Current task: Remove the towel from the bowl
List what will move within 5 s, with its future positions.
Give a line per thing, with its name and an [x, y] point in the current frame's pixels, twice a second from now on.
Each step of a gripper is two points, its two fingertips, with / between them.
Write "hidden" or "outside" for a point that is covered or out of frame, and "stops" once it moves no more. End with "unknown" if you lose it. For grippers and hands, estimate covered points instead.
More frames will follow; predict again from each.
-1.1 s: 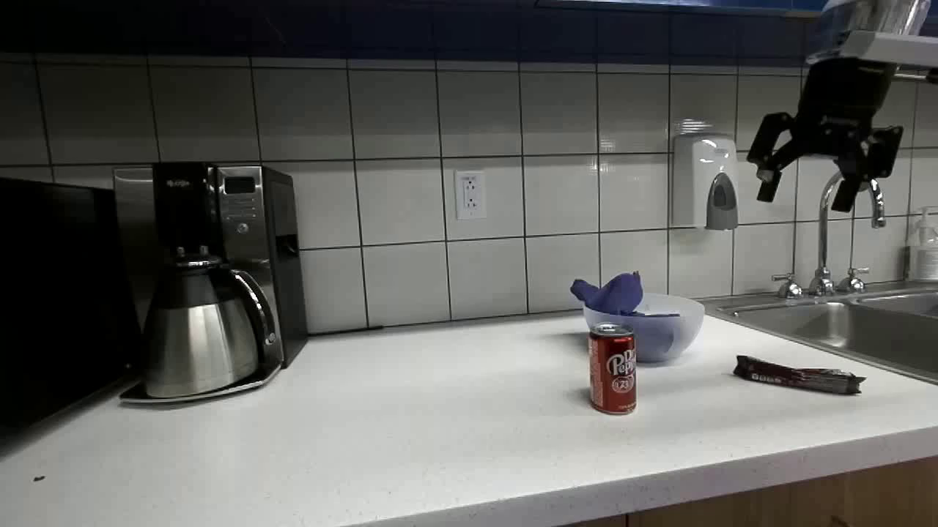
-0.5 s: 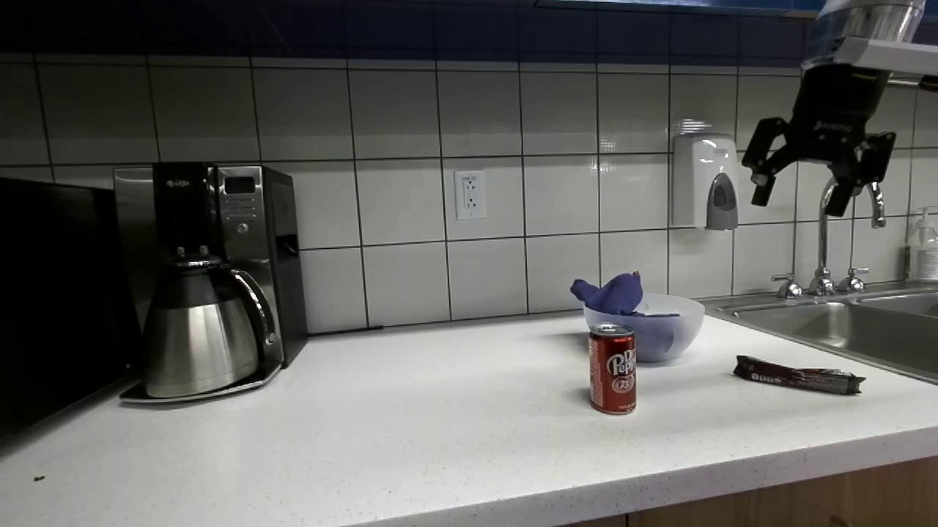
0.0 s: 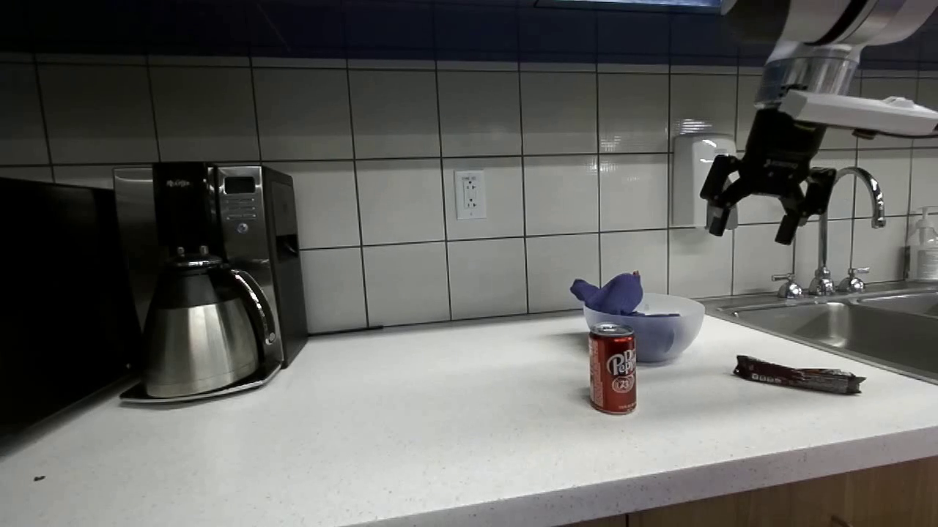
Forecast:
purple towel: [629, 315] [629, 315] [629, 315] [629, 315] [629, 316] [630, 318] [631, 320] [634, 307] [638, 285] [615, 266] [581, 255]
gripper: [780, 243]/[720, 237] [732, 267]/[677, 263] [692, 281]/[641, 277] [673, 305]/[624, 301] [648, 312]/[601, 306] [651, 338]/[603, 333] [641, 340]/[610, 337] [628, 339]/[625, 339] [625, 282]/[622, 282] [611, 234]/[609, 234] [570, 223]/[567, 222]

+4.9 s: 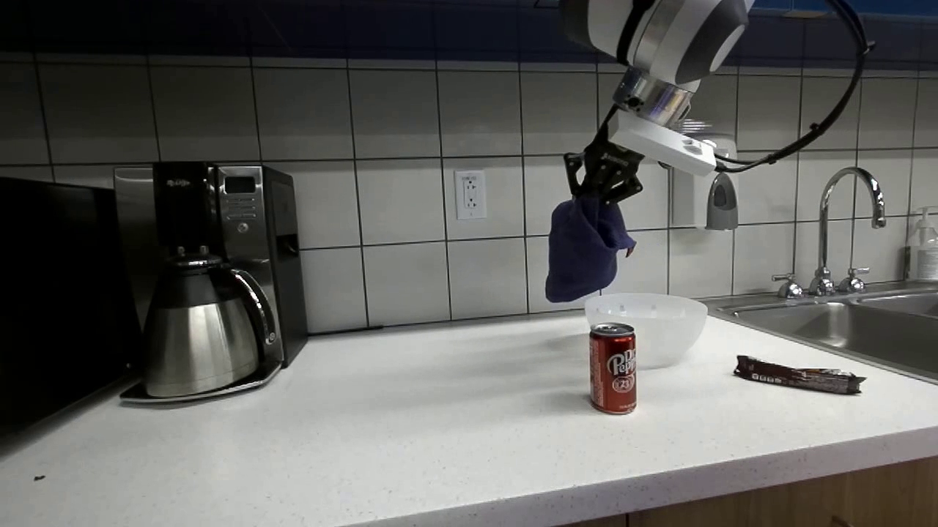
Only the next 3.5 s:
purple towel: [586, 250] [556, 283] [539, 315] [523, 334] [519, 349] stops
gripper: [576, 220]/[573, 219] [548, 267]/[545, 266] [530, 297]/[527, 297] [515, 310]/[510, 309] [536, 311]/[505, 309] [575, 269]/[533, 265] [623, 254]/[580, 252] unknown

